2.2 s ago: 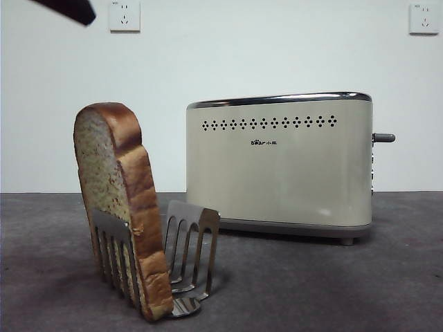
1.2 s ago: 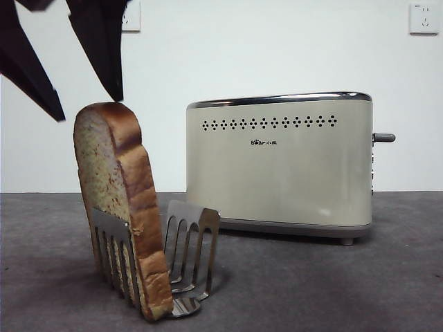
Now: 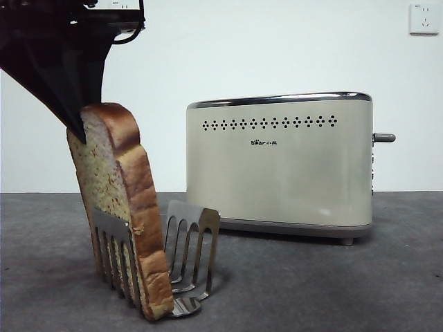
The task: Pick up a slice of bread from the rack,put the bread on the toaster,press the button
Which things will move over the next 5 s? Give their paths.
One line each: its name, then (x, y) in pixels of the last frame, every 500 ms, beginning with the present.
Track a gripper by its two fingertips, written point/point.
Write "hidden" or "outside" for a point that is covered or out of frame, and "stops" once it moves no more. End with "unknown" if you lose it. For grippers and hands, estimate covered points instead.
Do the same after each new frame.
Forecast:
slice of bread: (119, 205) (132, 163) (170, 66) (213, 9) (249, 17) (259, 54) (260, 84) (266, 109) stops
left gripper: (84, 142)/(95, 137) (94, 105)/(104, 101) (117, 48)/(126, 44) outside outside (230, 21)/(233, 19) (238, 62)/(240, 60) (248, 83)/(250, 81) (250, 81)/(249, 79) outside outside
right gripper: outside outside outside outside outside outside outside outside outside (442, 47)/(442, 44) (419, 52)/(418, 49)

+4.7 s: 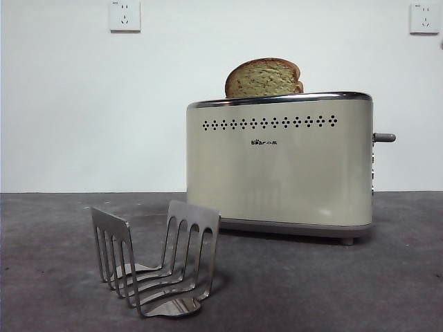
slice of bread: (266, 107) (266, 107) (266, 107) (266, 109) (266, 119) (266, 129) (266, 136) (266, 141) (266, 143) (266, 143) (265, 122)
grey toaster lever: (384, 138) (384, 138) (384, 138) (384, 140) (384, 149) (384, 160) (384, 171) (384, 179) (384, 181) (384, 180) (384, 154)
right gripper: (442, 47)/(442, 44) (405, 56)/(403, 53) (394, 106)/(393, 103) (389, 128)/(388, 126) (382, 144)/(380, 141) (386, 154)/(385, 152) (385, 166)/(384, 163) (384, 173)/(382, 170) (383, 176)/(381, 172) (383, 175)/(381, 172) (379, 144)/(377, 141)

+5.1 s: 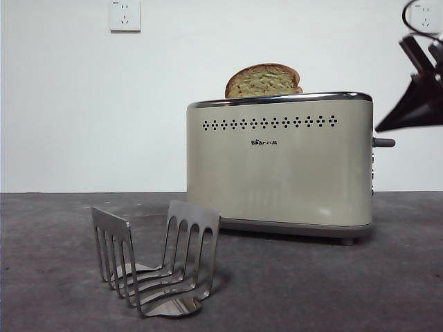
right gripper: (377, 131)/(375, 129) (409, 46)/(407, 44) outside outside outside outside outside outside outside outside outside

